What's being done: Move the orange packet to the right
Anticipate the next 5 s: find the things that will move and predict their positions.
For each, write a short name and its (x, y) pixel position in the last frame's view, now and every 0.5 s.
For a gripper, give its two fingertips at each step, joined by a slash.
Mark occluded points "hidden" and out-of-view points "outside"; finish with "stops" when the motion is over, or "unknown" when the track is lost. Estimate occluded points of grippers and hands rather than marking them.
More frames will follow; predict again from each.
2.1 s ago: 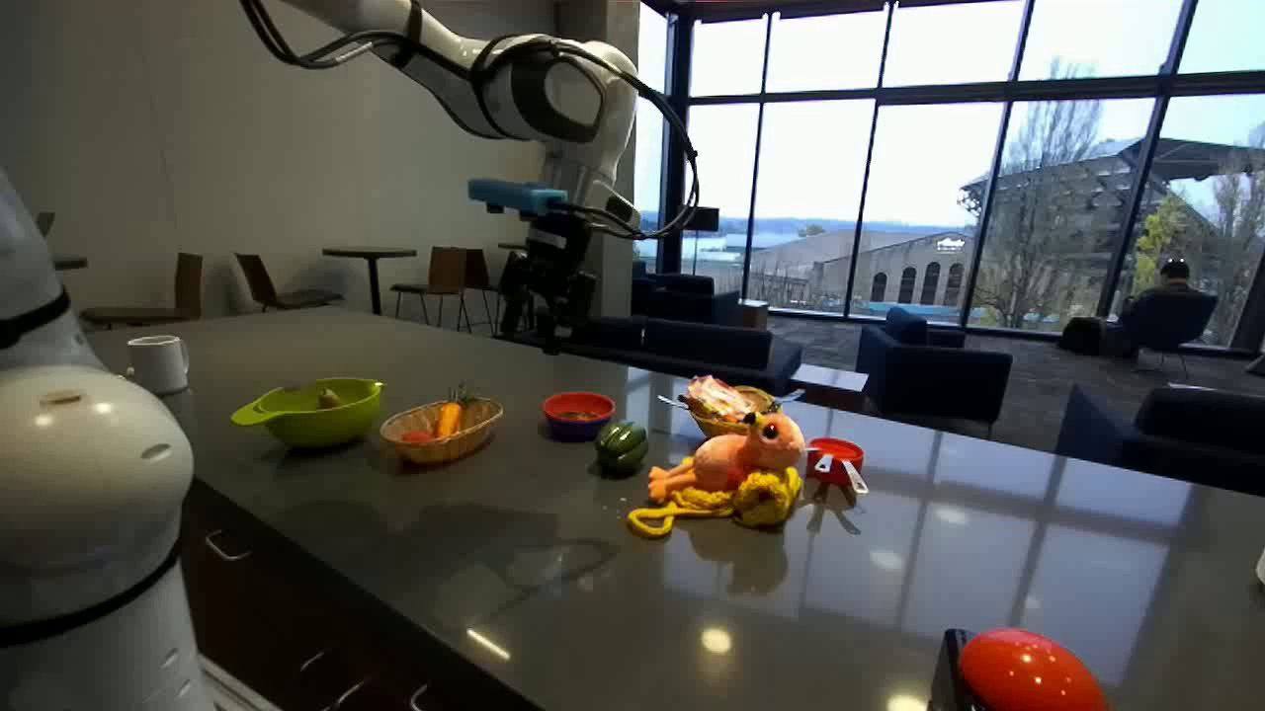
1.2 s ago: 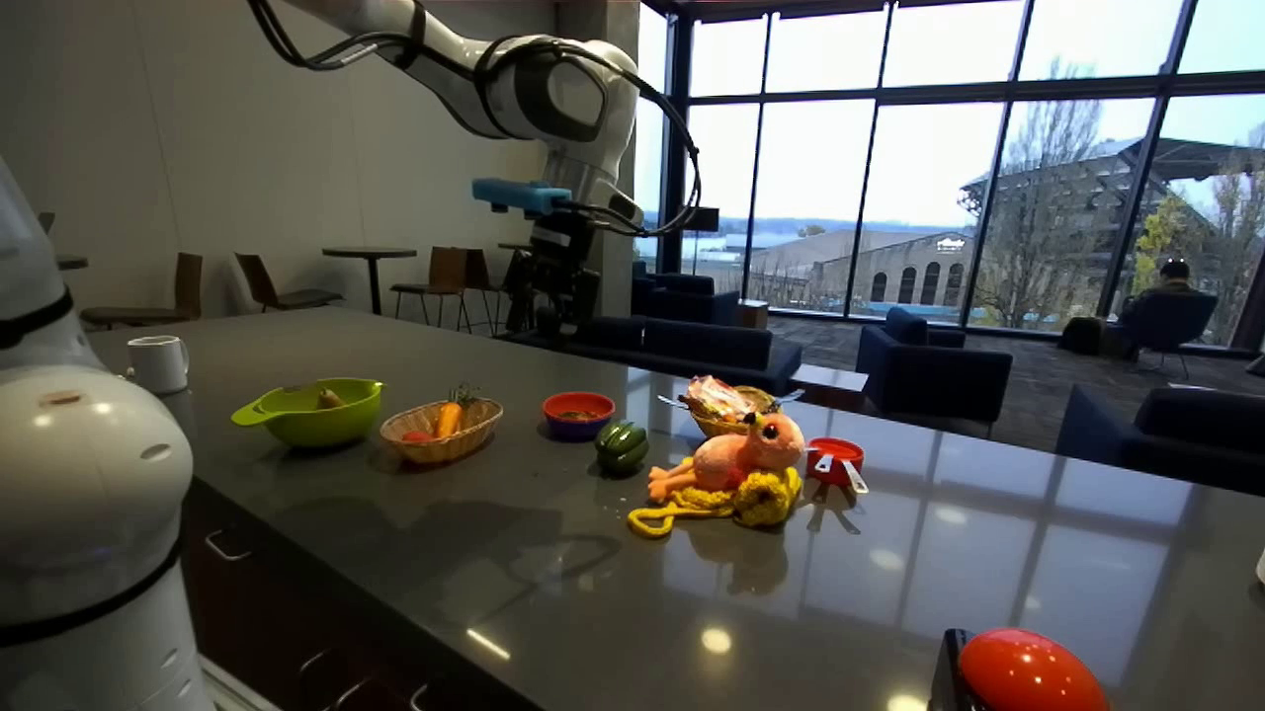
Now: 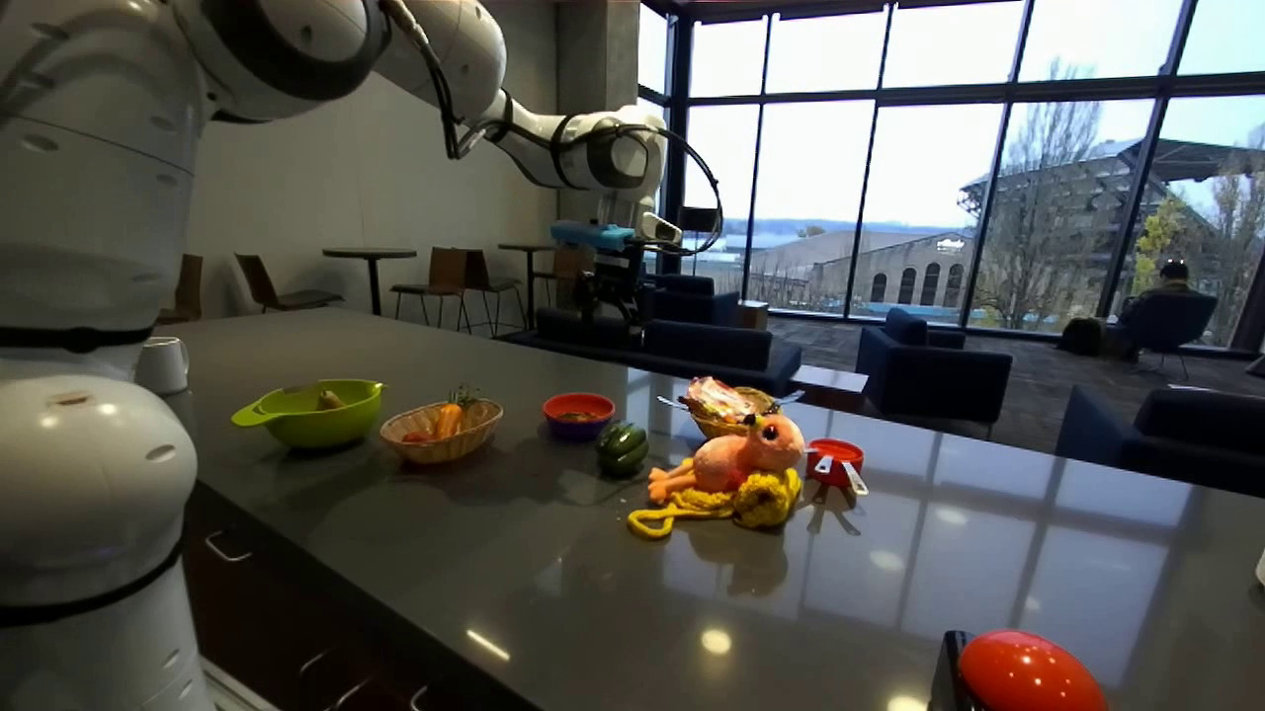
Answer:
orange snack packet: (719, 401) (719, 401) (719, 401) (719, 401) (719, 401) (719, 401) (721, 399) (723, 395) (715, 373) (674, 348) (629, 324)
gripper: (624, 349)/(584, 337) (646, 357)/(607, 350) (676, 369)/(636, 367) (691, 375)/(652, 375) (699, 387)/(660, 389) (701, 398)/(676, 399) (696, 392)/(694, 392) (698, 380)/(698, 380) (699, 347)/(698, 347) (678, 318)/(677, 318) (622, 286)/(621, 286)

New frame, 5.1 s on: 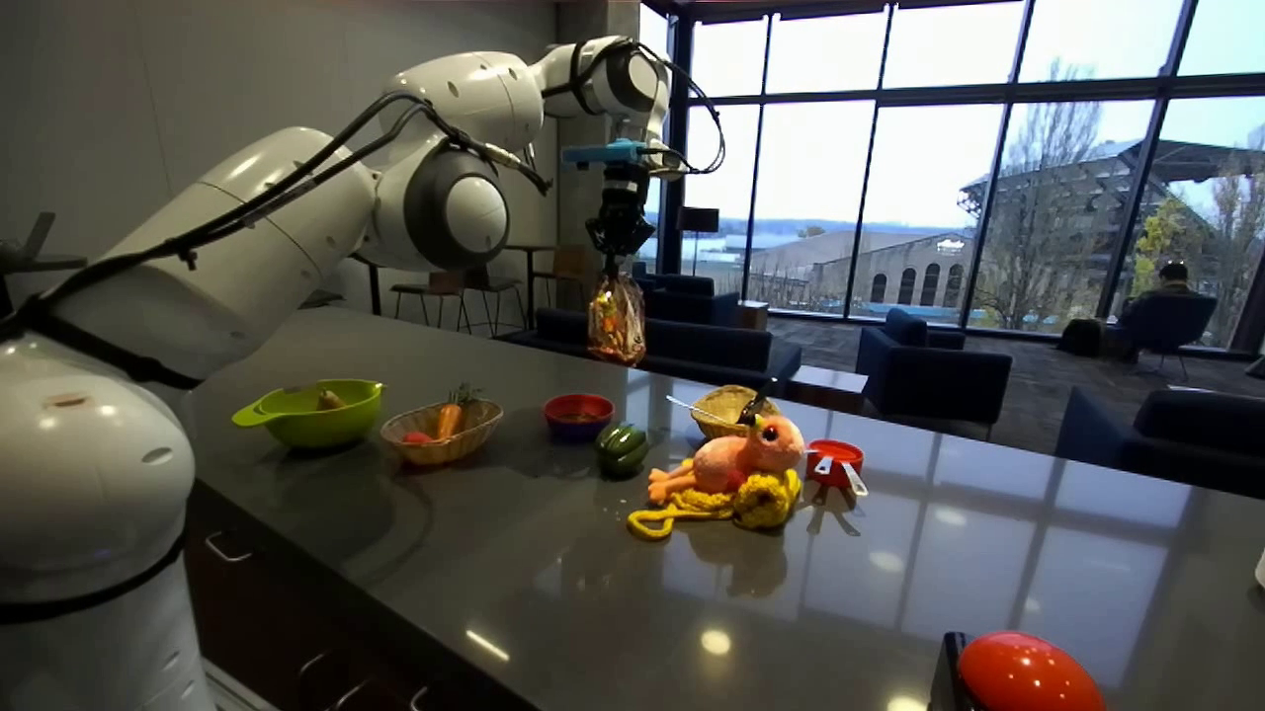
orange snack packet: (617, 318) (559, 309) (524, 310) (512, 321) (527, 332) (580, 361) (646, 383) (660, 385) (674, 388) (696, 404) (715, 435)
gripper: (609, 279)/(609, 279) (557, 261)/(557, 261) (530, 255)/(529, 255) (524, 263)/(523, 262) (531, 271)/(530, 271) (585, 306)/(585, 306) (639, 334)/(639, 334) (652, 327)/(652, 327) (656, 325)/(656, 325) (680, 343)/(680, 343) (702, 375)/(702, 375)

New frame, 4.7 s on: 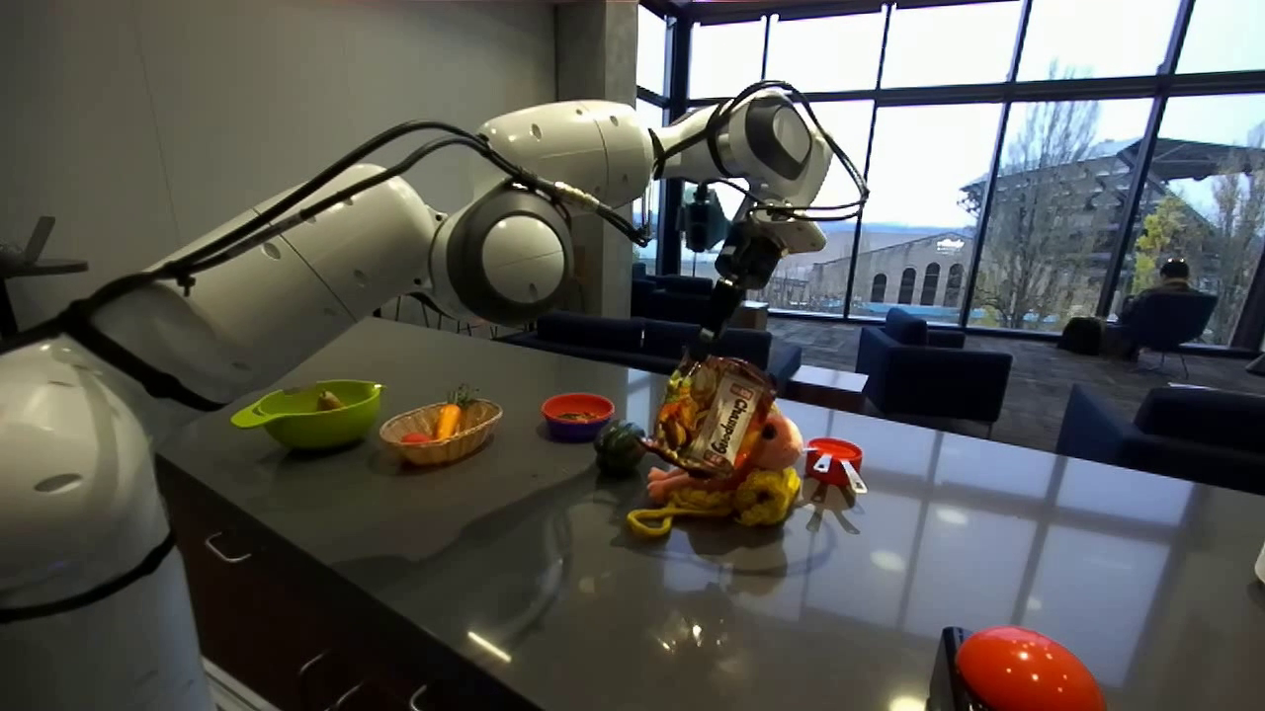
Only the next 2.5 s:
orange snack packet: (710, 419) (721, 448) (721, 461) (721, 472) stops
gripper: (693, 358)/(693, 358) (706, 388)/(706, 388) (711, 407)/(711, 407) (713, 417)/(714, 418) (721, 405)/(724, 411) (716, 358)/(713, 360)

